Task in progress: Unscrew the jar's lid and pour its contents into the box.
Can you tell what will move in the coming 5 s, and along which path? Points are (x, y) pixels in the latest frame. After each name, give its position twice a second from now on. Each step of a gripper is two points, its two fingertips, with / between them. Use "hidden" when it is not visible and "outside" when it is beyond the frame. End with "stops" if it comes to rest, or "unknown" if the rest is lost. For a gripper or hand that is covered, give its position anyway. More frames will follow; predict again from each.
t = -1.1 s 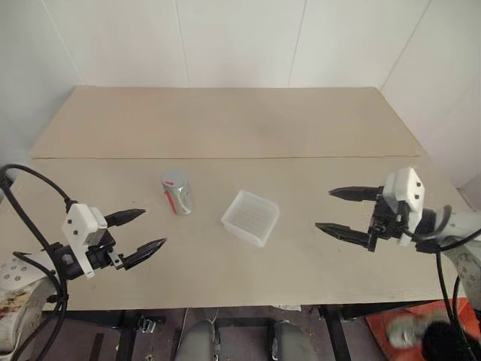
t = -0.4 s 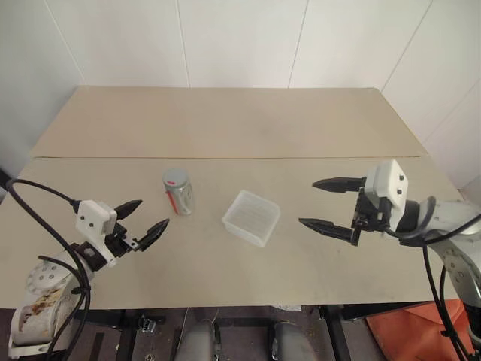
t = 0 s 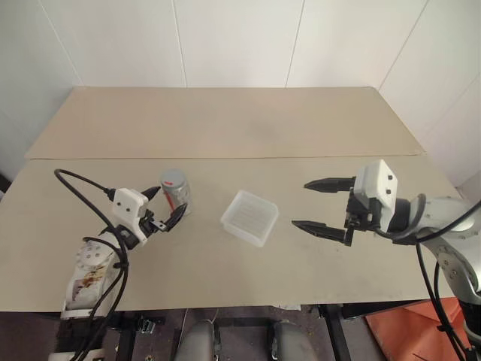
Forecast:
silver jar with red stripe: (178, 194) (179, 193) (168, 186) (191, 182) (216, 184) (216, 186) (210, 190) (211, 183) (215, 182) (209, 184) (206, 185)
gray lid with red mark: (174, 179) (174, 178) (162, 166) (186, 161) (213, 161) (213, 163) (207, 167) (208, 162) (212, 161) (206, 164) (203, 165)
left gripper: (161, 187)/(187, 203) (170, 181)/(193, 187) (174, 174)/(191, 183) (207, 169)/(215, 185) (235, 170)/(238, 190) (235, 172)/(238, 195) (230, 178)/(231, 201) (234, 172)/(234, 192) (235, 170)/(235, 190) (230, 172)/(230, 192) (228, 173)/(227, 193)
right gripper: (304, 187)/(292, 222) (296, 190)/(286, 226) (269, 154)/(256, 196) (236, 145)/(221, 182) (213, 142)/(198, 173) (203, 150)/(199, 177) (198, 155)/(207, 185) (226, 144)/(220, 181) (213, 137)/(195, 169) (236, 132)/(217, 162) (244, 130)/(225, 160)

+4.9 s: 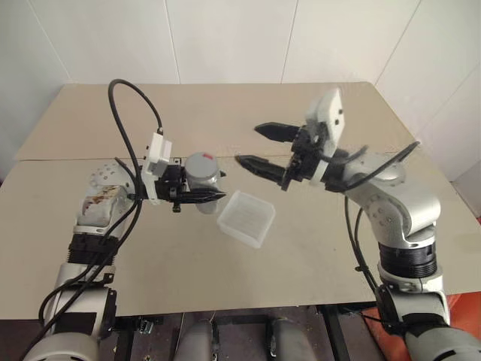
silver jar with red stripe: (204, 186) (213, 181) (207, 180) (207, 180) (208, 180) (208, 180) (215, 171) (222, 159) (251, 174) (234, 152) (191, 182)
gray lid with red mark: (201, 166) (210, 160) (204, 159) (204, 160) (206, 160) (225, 115) (301, 211) (303, 221) stops
small brown nut: hidden hidden hidden hidden hidden hidden hidden hidden (249, 226) (263, 235) (262, 234)
left gripper: (226, 174)/(226, 194) (233, 169)/(232, 191) (228, 167)/(229, 187) (228, 168)/(228, 188) (229, 169)/(229, 190) (228, 170)/(230, 190) (228, 164)/(235, 178) (231, 153)/(238, 146) (266, 179)/(272, 178) (247, 153)/(252, 141) (184, 172)/(207, 175)
right gripper: (254, 129)/(234, 157) (206, 136)/(189, 170) (228, 138)/(209, 171) (227, 143)/(210, 181) (207, 142)/(189, 178) (223, 104)/(207, 123) (302, 203)/(286, 213) (306, 192)/(288, 214) (288, 192)/(276, 221) (286, 188)/(274, 220) (278, 182)/(264, 209)

